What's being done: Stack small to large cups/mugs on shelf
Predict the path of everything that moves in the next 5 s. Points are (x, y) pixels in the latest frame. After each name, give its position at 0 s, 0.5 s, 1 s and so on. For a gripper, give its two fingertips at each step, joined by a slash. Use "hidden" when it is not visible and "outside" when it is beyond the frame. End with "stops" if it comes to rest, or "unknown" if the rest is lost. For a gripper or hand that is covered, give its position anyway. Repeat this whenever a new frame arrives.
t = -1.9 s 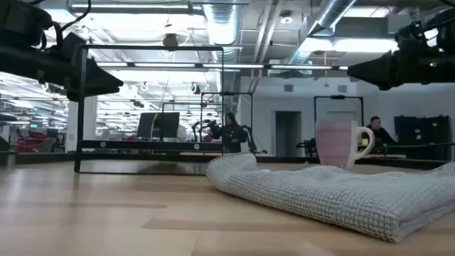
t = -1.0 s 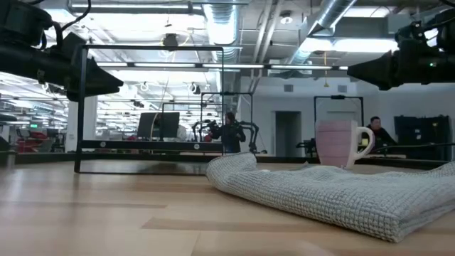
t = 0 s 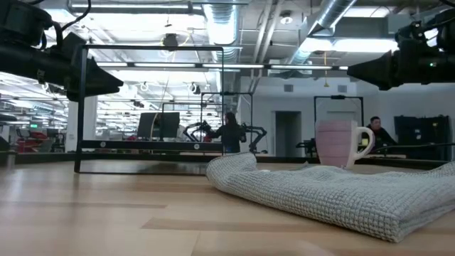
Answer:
robot's right gripper: (348, 70)/(347, 73) (348, 70)/(347, 73) (348, 70)/(347, 73) (348, 70)/(347, 73) (348, 70)/(347, 73) (348, 70)/(347, 73) (348, 70)/(347, 73) (348, 69)/(347, 74) (348, 69)/(347, 74) (349, 60)/(348, 68) (350, 60)/(348, 67)

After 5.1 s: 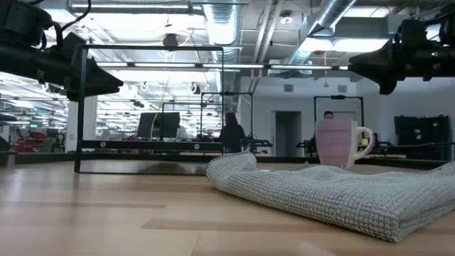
robot's left gripper: (120, 90)/(123, 85) (120, 90)/(123, 85) (120, 90)/(123, 85) (119, 90)/(123, 85) (119, 90)/(123, 85) (119, 90)/(123, 85) (119, 90)/(123, 85) (119, 90)/(123, 85) (120, 90)/(123, 84) (121, 85)/(124, 78) (124, 63)/(124, 52)

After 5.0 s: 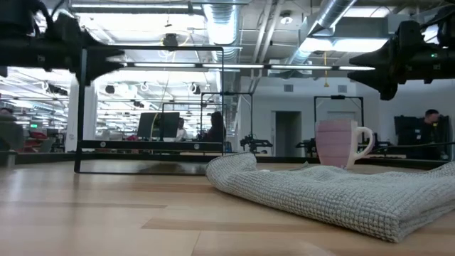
robot's left gripper: (124, 63)/(124, 52) (114, 27)/(107, 11) outside (89, 11)/outside (115, 17)/outside (109, 4)/outside outside outside outside outside (50, 1)/outside

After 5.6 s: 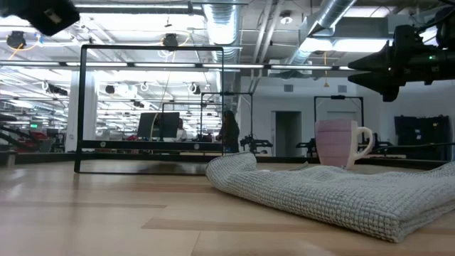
robot's right gripper: (349, 65)/(348, 78) (349, 65)/(348, 79) (349, 65)/(348, 79) (348, 65)/(348, 79) (348, 73)/(349, 87) stops

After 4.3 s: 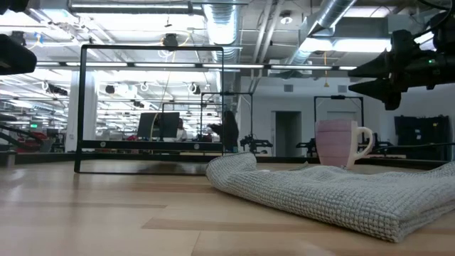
light gray mug: hidden hidden hidden hidden hidden hidden (14, 66) (12, 59) (28, 69) (58, 75) (86, 72)
robot's left gripper: outside outside outside outside outside outside (2, 65)/(2, 65) (7, 59)/(7, 59) (38, 65)/(38, 65) (58, 68)/(58, 68) (78, 62)/(78, 62)

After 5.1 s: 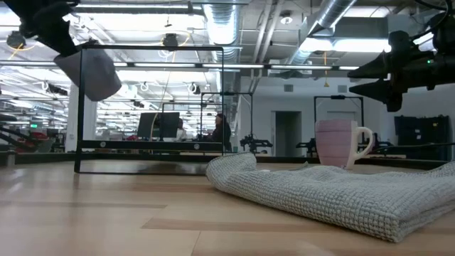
light gray mug: (91, 71) (130, 50) (160, 48) (183, 48) (194, 50) (189, 58) (181, 74) (173, 90) (171, 92) (172, 94) (174, 98)
robot's left gripper: (81, 62)/(81, 62) (116, 45)/(116, 45) (144, 50)/(144, 50) (171, 45)/(171, 45) (181, 49)/(181, 49) (167, 56)/(167, 56) (163, 67)/(163, 67) (153, 84)/(153, 84) (153, 83)/(153, 83) (150, 89)/(150, 89) (152, 89)/(152, 89)

